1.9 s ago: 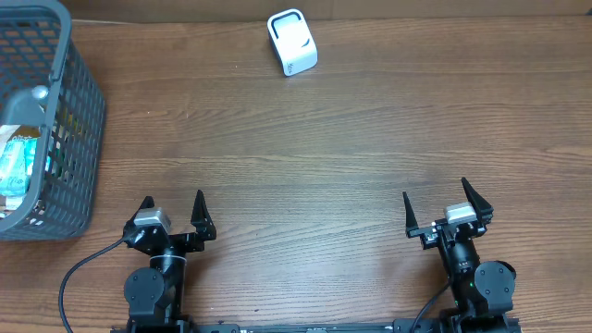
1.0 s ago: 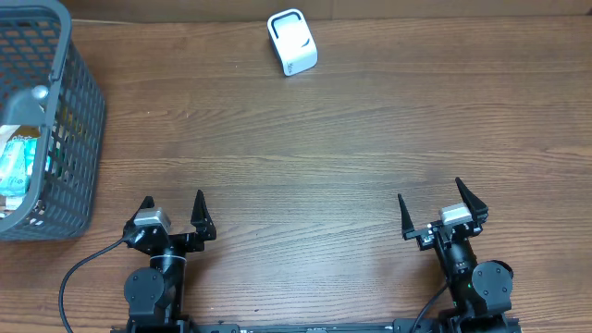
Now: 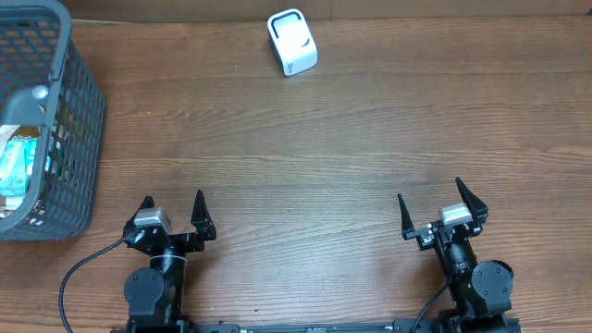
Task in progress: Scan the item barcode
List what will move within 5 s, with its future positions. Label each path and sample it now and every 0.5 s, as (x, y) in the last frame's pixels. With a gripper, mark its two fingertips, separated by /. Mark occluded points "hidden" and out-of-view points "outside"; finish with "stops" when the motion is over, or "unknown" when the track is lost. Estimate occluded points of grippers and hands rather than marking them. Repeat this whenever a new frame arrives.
robot's left gripper: (152, 199)/(198, 192) (152, 199)/(198, 192) (152, 199)/(198, 192) (152, 199)/(198, 192) (152, 199)/(198, 192) (152, 199)/(198, 192) (152, 199)/(198, 192) (152, 199)/(198, 192) (152, 199)/(198, 192) (141, 200)/(188, 189) (76, 204)/(137, 198)

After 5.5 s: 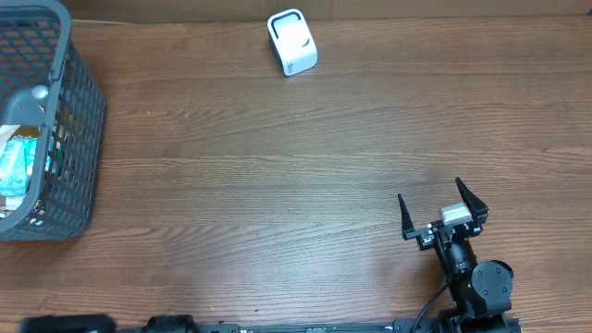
robot's left gripper: outside/(15, 304) outside outside (70, 38)/(135, 43) outside/(33, 54) outside/(19, 33) outside/(5, 57) outside/(25, 75) (28, 115)/(61, 94) (45, 113)/(64, 101) (39, 102)/(53, 95)

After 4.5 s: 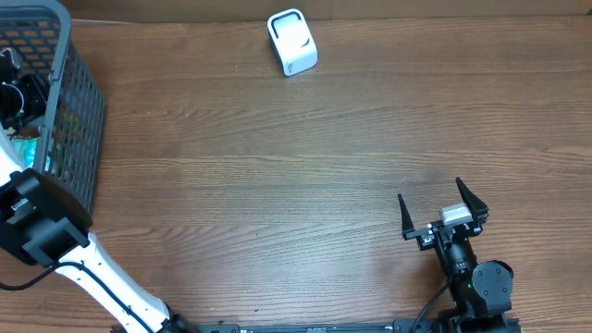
yellow bottle with silver cap: (54, 108) (46, 103) (1, 36) (61, 30) (229, 56) (346, 89) (372, 103) (377, 116) (380, 125) stops
robot's left gripper: (45, 113)/(64, 101) (39, 102)/(53, 95) outside (37, 28)/(56, 20) (223, 40)/(241, 40) (353, 76)/(368, 79) (363, 89)/(378, 89) (368, 109)/(383, 109) (375, 114)/(390, 114) stops

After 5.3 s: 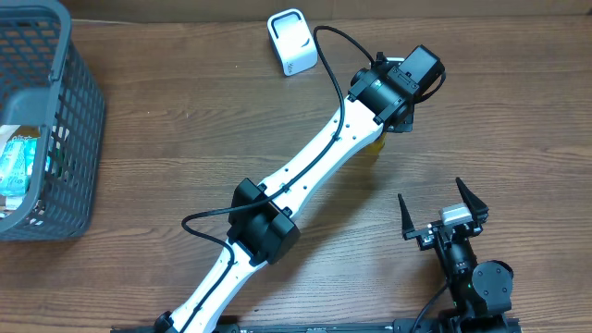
robot's left gripper: (374, 115)/(389, 115) (375, 115)/(390, 115) (372, 126)/(386, 127) (357, 127)/(402, 127) (355, 90)/(404, 95) (248, 60)/(304, 59) (193, 57)/(247, 49) stops

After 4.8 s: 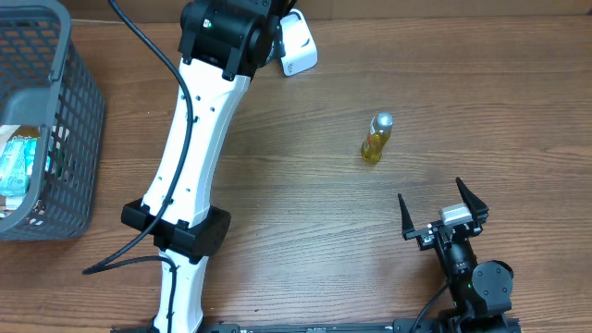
small green and white container: (43, 160) (43, 160) (43, 160) (43, 160) (43, 160) (43, 160) (43, 160) (43, 160) (43, 160) (43, 160) (20, 135)
robot's left gripper: (201, 49)/(255, 38) (164, 49)/(218, 39) (24, 69)/(84, 34) outside outside outside/(20, 124) (22, 179)/(57, 142) (39, 188)/(72, 154) (43, 188)/(73, 157) (51, 187)/(73, 164) (11, 154)/(34, 132)

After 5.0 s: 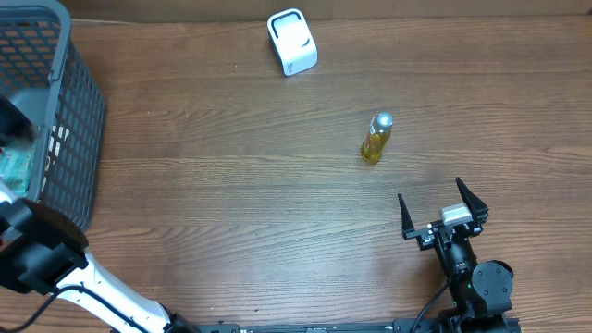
small green and white container: (20, 135) (109, 109) (198, 84) (290, 93) (314, 151) (333, 163) (338, 174) (339, 178) stops
robot's left gripper: (11, 154)/(34, 132) outside/(5, 51) (173, 41)/(206, 32) (280, 111)/(311, 109) (300, 155)/(329, 150) (318, 168)/(345, 161) (324, 179)/(350, 173) (325, 184)/(351, 178) (327, 185)/(354, 179) (324, 189)/(350, 184) (320, 186)/(363, 182)

